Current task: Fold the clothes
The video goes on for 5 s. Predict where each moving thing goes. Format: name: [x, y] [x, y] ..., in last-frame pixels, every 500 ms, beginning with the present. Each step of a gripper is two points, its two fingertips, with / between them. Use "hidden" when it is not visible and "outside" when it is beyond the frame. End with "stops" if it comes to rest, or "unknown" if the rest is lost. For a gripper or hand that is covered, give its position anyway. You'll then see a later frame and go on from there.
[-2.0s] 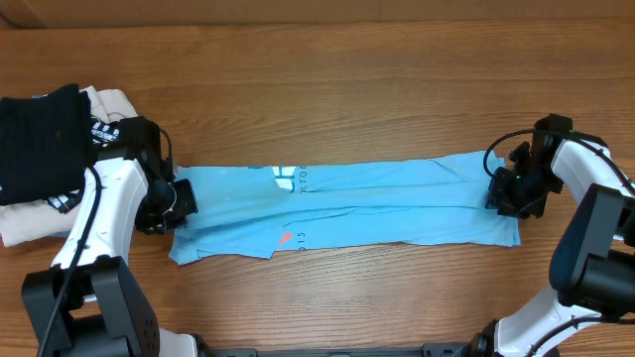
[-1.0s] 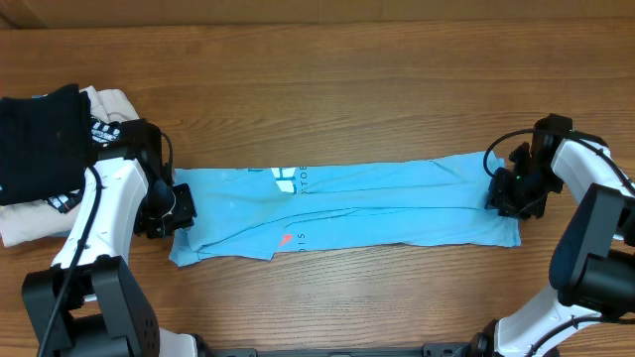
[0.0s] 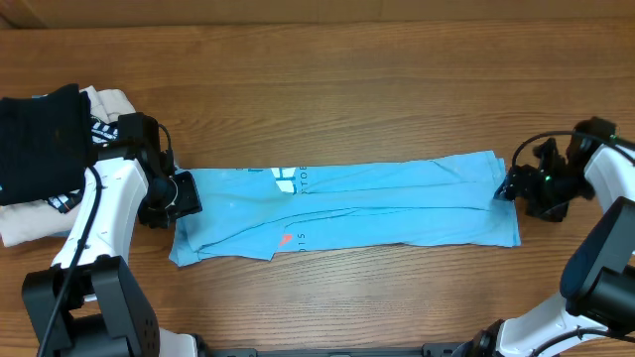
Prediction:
light blue T-shirt: [344, 207] [344, 207] [343, 206] [369, 203] [392, 203] [375, 205] [358, 206] [347, 207] stops
robot's left gripper: [176, 219]/[198, 211] [176, 220]/[199, 211] [177, 222]/[199, 214] [177, 211]/[199, 202] [176, 201]/[198, 193] stops
robot's right gripper: [495, 197]/[524, 211] [482, 198]/[504, 207] [485, 196]/[495, 200] [528, 190]/[529, 191] [545, 166]/[547, 168] [437, 179]/[441, 179] [391, 188]/[397, 187] [384, 191]/[392, 190] [373, 195]/[390, 191] [408, 178]/[424, 178] [412, 189]/[427, 190]

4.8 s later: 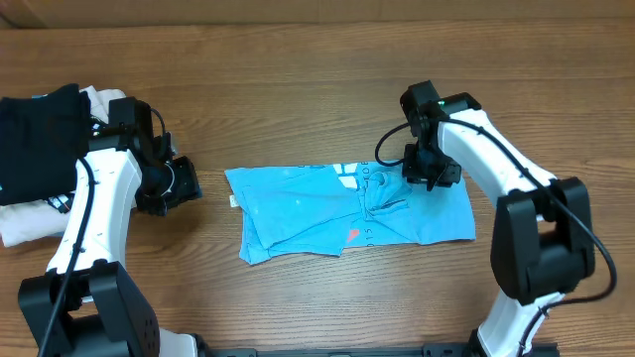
robot's right gripper: [420, 183]/[435, 185] [375, 186]/[389, 185] [359, 189]/[372, 187] [406, 179]/[424, 177] [405, 210]/[422, 208] [378, 224]/[392, 220] [369, 239]/[382, 234] [363, 232]/[376, 226] [357, 223]/[374, 217] [353, 204]/[372, 196] [369, 198]/[392, 189]

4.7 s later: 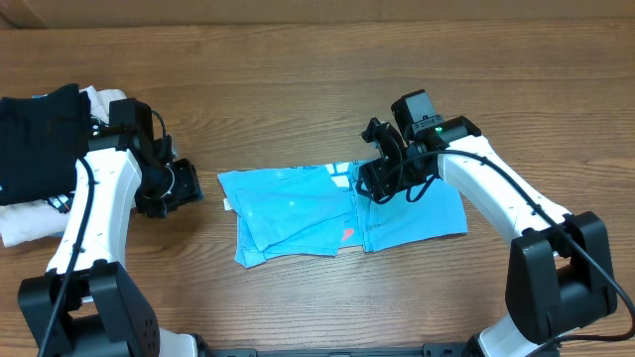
robot's left gripper: [177, 208]/[201, 198] [177, 208]/[202, 198] [177, 208]/[202, 197] [177, 207]/[202, 198] [177, 207]/[202, 198] [177, 207]/[202, 198] [177, 207]/[202, 198] [177, 208]/[202, 198] [177, 208]/[202, 198] [176, 211]/[205, 199] [198, 203]/[232, 195]
robot's right gripper: [359, 191]/[381, 182] [372, 202]/[395, 194] [363, 206]/[385, 197] [375, 200]/[380, 199] [371, 170]/[372, 170] [374, 179]/[376, 179] [359, 185]/[367, 183] [378, 185]/[385, 183] [370, 178]/[377, 176] [364, 177]/[371, 174] [361, 180]/[371, 177]

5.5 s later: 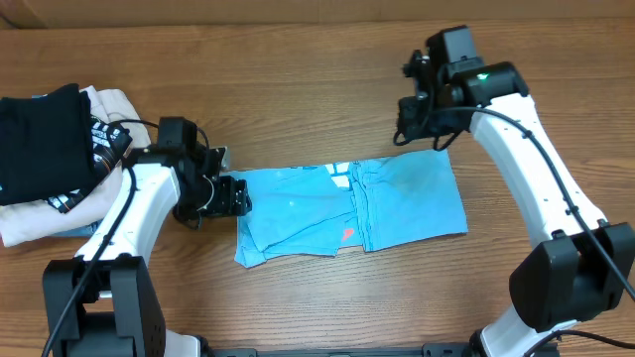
light blue T-shirt: [344, 206] [344, 206] [346, 208] [350, 210] [337, 202] [333, 199] [332, 199] [332, 200] [314, 198] [263, 190] [283, 193]
robot's left gripper: [215, 212]/[250, 208] [229, 215]/[262, 212] [265, 216]/[272, 216] [243, 219]/[260, 217] [236, 194]/[242, 193] [195, 198]/[238, 188] [211, 206]/[247, 200] [232, 208]/[249, 205] [220, 208]/[221, 207] [183, 161]/[184, 161] [285, 173]/[286, 173]
robot's right gripper: [400, 129]/[414, 127] [422, 130]/[436, 129] [422, 131]/[436, 130] [422, 132]/[436, 131] [422, 132]/[436, 132] [422, 132]/[436, 132] [422, 132]/[436, 132] [422, 132]/[436, 132] [425, 132]/[439, 131] [426, 132]/[440, 131] [426, 137]/[441, 136]

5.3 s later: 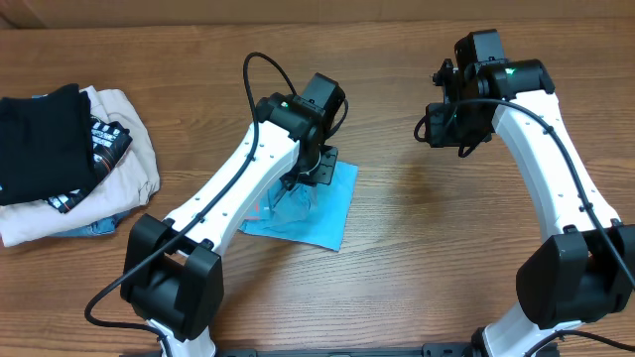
robot's left gripper: [309, 177]/[310, 177] [320, 180]/[321, 180] [323, 189]/[325, 190] [327, 184]/[343, 187] [295, 161]/[317, 164] [224, 146]/[247, 142] [239, 170]/[260, 166] [242, 170]/[265, 167] stops
robot's right gripper: [427, 140]/[441, 139] [427, 140]/[442, 139] [427, 140]/[442, 140] [427, 141]/[442, 140] [420, 140]/[436, 138] [330, 151]/[347, 142] [290, 189]/[305, 178] [291, 193]/[305, 183] [345, 164]/[363, 157] [361, 162]/[380, 156] [324, 149]/[342, 145]

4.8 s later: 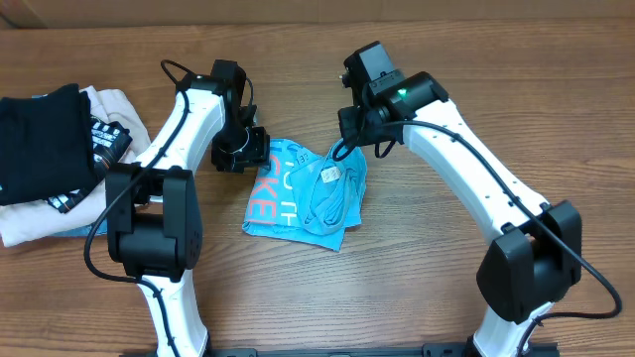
light blue T-shirt: [305, 194] [305, 194] [305, 194] [305, 196] [305, 198] [305, 198] [305, 199] [309, 200] [321, 200] stops
robot's left gripper: [244, 171]/[269, 167] [244, 171]/[270, 167] [243, 175]/[272, 171] [249, 175]/[278, 172] [251, 190]/[278, 189] stops
robot's right gripper: [344, 136]/[364, 132] [314, 168]/[331, 163] [315, 177]/[331, 173] [312, 180]/[328, 176] [309, 181]/[324, 177] [301, 187]/[316, 182] [307, 193]/[314, 191] [331, 185]/[331, 185] [366, 190]/[371, 190] [341, 194]/[359, 193] [340, 206]/[348, 205]

